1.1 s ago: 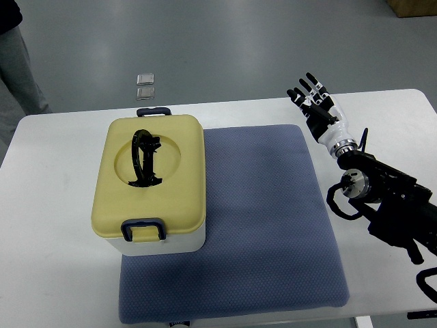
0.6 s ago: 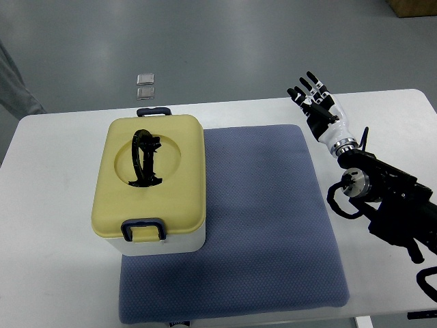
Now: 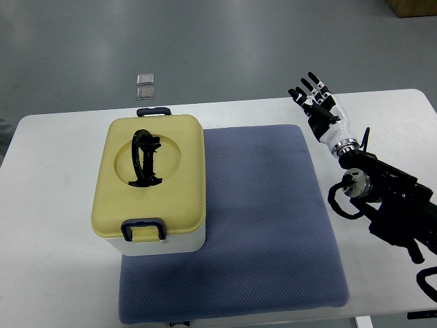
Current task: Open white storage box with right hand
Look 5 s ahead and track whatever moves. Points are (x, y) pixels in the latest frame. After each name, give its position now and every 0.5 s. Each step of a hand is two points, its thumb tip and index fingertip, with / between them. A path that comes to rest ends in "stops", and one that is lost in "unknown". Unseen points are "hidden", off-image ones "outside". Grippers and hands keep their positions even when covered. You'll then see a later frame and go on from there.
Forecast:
yellow box lid with black handle: (150, 175) (150, 175) (150, 175) (150, 175) (150, 175) (150, 175) (150, 175) (150, 175) (150, 175) (150, 175) (146, 166)
white and black robot hand: (299, 102)/(290, 91) (298, 91)/(289, 80) (257, 64)/(259, 45) (198, 76)/(172, 29) (174, 131)/(112, 90) (177, 161)/(107, 142) (173, 165)/(113, 156) (163, 166)/(117, 163) (155, 165)/(123, 169) (153, 161)/(132, 167) (150, 149)/(132, 156)

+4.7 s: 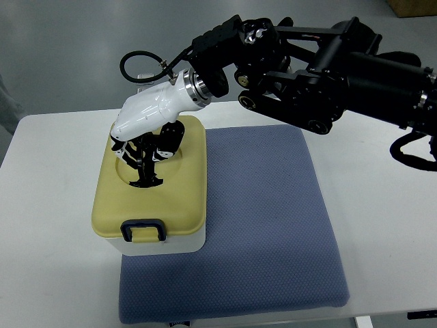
yellow box lid with black handle: (150, 175) (144, 162) (176, 136) (235, 108) (267, 114) (263, 140) (260, 162) stops
white and black robot hand: (152, 159)/(135, 167) (148, 143)/(130, 150) (181, 115)/(164, 121) (240, 86)/(225, 88) (275, 94)/(259, 95) (270, 124)/(255, 125) (266, 150)/(247, 145) (263, 157)/(223, 121) (234, 97)/(219, 48) (299, 60)/(287, 48) (303, 69)/(293, 58)

